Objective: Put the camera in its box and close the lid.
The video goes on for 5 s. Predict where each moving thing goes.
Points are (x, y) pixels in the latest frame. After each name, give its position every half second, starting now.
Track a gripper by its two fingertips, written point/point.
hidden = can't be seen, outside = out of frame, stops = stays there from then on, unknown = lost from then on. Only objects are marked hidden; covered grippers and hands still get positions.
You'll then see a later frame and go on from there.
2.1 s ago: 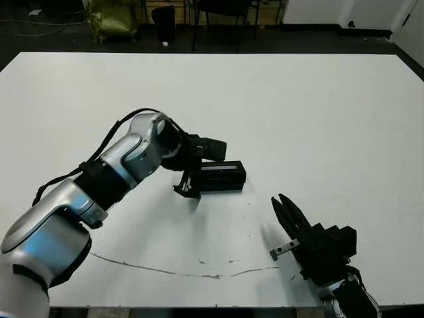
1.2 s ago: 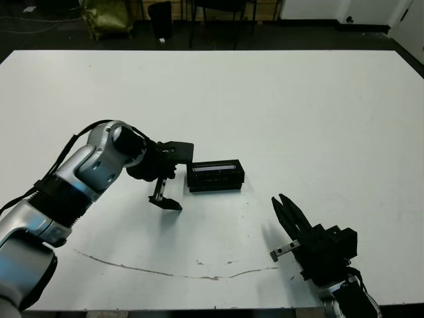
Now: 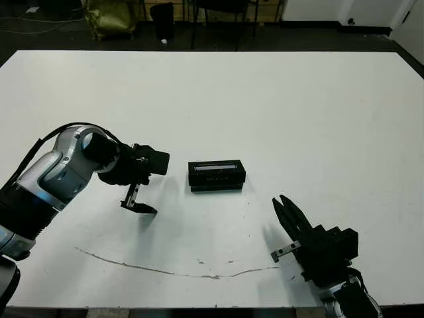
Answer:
left gripper: (158, 213)/(166, 166) (140, 202)/(149, 155) (176, 117)/(165, 104) (197, 132)/(188, 124) (218, 148)/(211, 144) (229, 161)/(224, 160) (226, 170)/(221, 168) (222, 184)/(217, 182) (211, 188)/(205, 184) (191, 156)/(183, 148) (178, 132)/(168, 116)

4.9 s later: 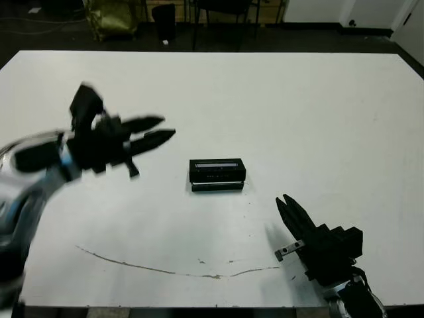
left gripper: (176, 131)/(165, 119) (190, 138)/(180, 106) (195, 142)/(192, 118) (199, 151)/(193, 126) (202, 160)/(194, 135) (205, 166)/(196, 142) (207, 170)/(198, 146) (209, 174)/(201, 151) (209, 177)/(200, 154) (209, 179)/(201, 156) (209, 176)/(202, 160)

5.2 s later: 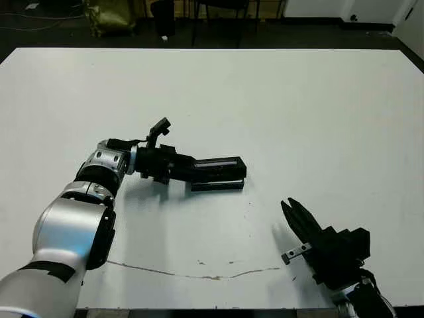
black box lid: (218, 170) (217, 164) (216, 125) (218, 127) (221, 141) (224, 153) (228, 163) (229, 167) (226, 168) (222, 170) (221, 171)
left gripper: (209, 175)/(202, 162) (208, 170)/(201, 159) (206, 135)/(199, 122) (209, 140)/(203, 122) (213, 154)/(210, 131) (214, 165)/(216, 141) (216, 173)/(220, 150) (216, 176)/(221, 153) (214, 178)/(218, 155) (210, 182)/(213, 158) (208, 183)/(211, 159)

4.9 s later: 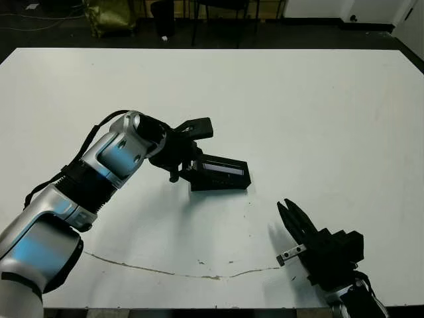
left gripper: (209, 183)/(212, 159) (204, 184)/(205, 159) (202, 185)/(202, 160) (202, 185)/(202, 160) (203, 186)/(203, 161) (205, 187)/(205, 162) (206, 189)/(208, 163) (207, 189)/(209, 164) (206, 189)/(207, 164) (205, 190)/(203, 164) (203, 191)/(200, 165)

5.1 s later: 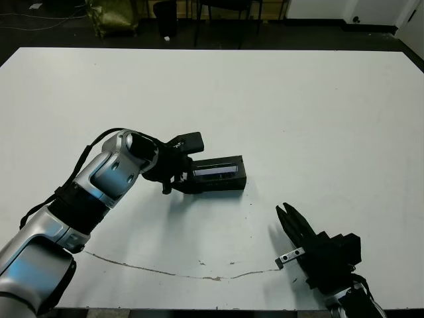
black box lid: (216, 173) (220, 173) (224, 174) (227, 175) (226, 176) (224, 176) (222, 177) stops
left gripper: (203, 191)/(199, 165) (208, 192)/(204, 166) (211, 192)/(208, 166) (214, 192)/(212, 166) (221, 195)/(218, 163) (228, 198)/(225, 160) (236, 202)/(232, 158) (239, 206)/(237, 160) (242, 196)/(233, 153) (244, 175)/(227, 138) (244, 162)/(225, 138)

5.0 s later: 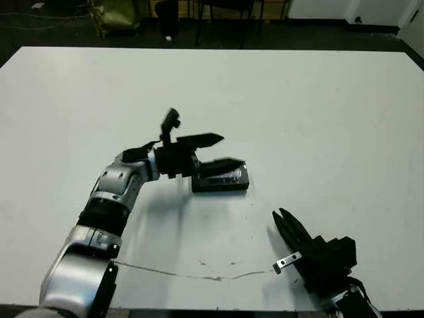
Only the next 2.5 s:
left gripper: (244, 162)/(225, 138) (234, 142)/(215, 132) (234, 150)/(229, 148) (232, 156)/(228, 155) (229, 158)/(224, 156) (125, 129)/(120, 129)
right gripper: (273, 211)/(280, 208) (274, 210)/(281, 206) (274, 210)/(281, 206) (273, 209)/(281, 206) (272, 208)/(280, 205) (287, 193)/(295, 189)

